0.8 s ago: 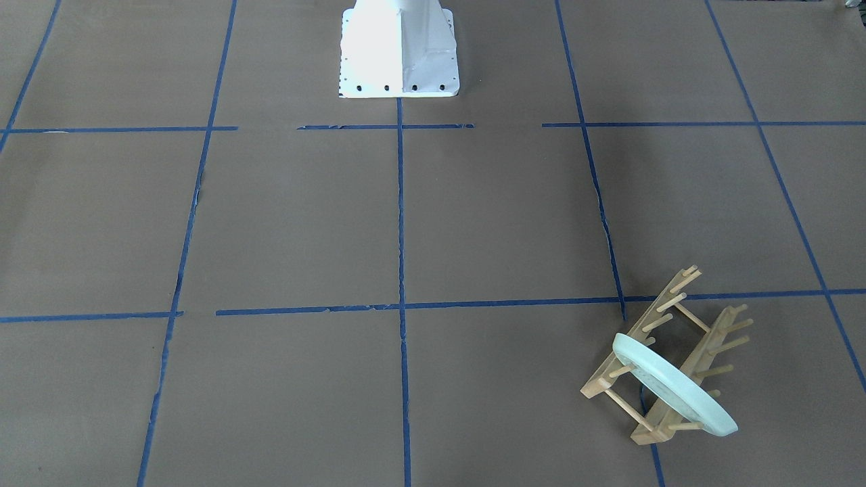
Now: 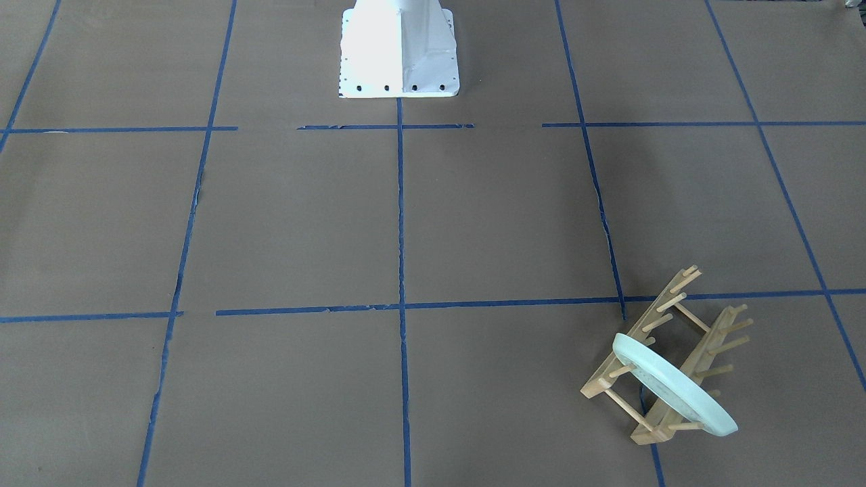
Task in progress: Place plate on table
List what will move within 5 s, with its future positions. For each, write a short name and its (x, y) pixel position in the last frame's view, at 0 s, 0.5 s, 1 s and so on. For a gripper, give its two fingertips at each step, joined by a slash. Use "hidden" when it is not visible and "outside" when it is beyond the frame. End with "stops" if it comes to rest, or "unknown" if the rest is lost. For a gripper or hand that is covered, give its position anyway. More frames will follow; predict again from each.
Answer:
pale green plate: (674, 384) (674, 384) (674, 384) (674, 384) (674, 384) (674, 384) (678, 381) (689, 372) (633, 335) (555, 291) (520, 254)
robot's left gripper: outside outside outside (813, 306)/(807, 322) (735, 349)/(752, 378) (691, 376)/(706, 409) (692, 396)/(699, 411) (716, 395)/(717, 396) (679, 353)/(680, 354) (545, 314)/(544, 315) (477, 267)/(476, 268)

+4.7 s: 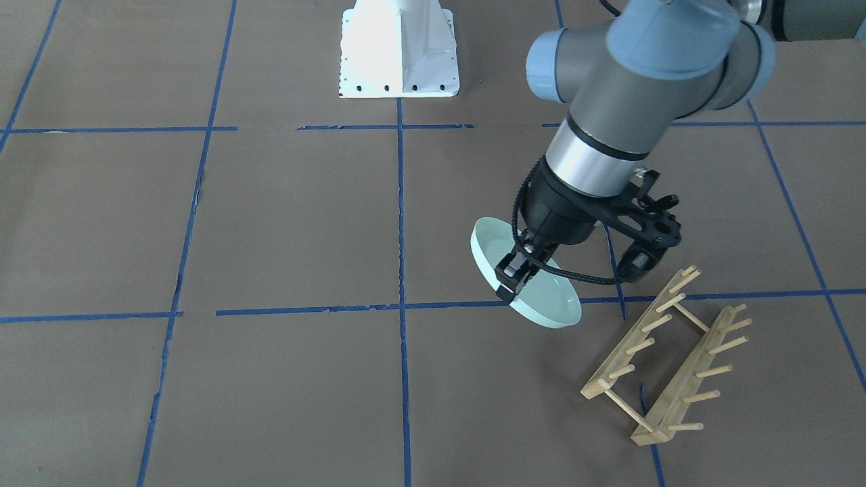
pale green plate: (525, 273) (517, 242) (509, 211) (503, 190) stops
robot's left gripper: (506, 296)/(505, 297) (476, 249)/(475, 250) (470, 221)/(469, 222) (467, 216)/(465, 216) (485, 204)/(456, 220) (611, 214)/(552, 225) outside/(855, 226) outside outside stops

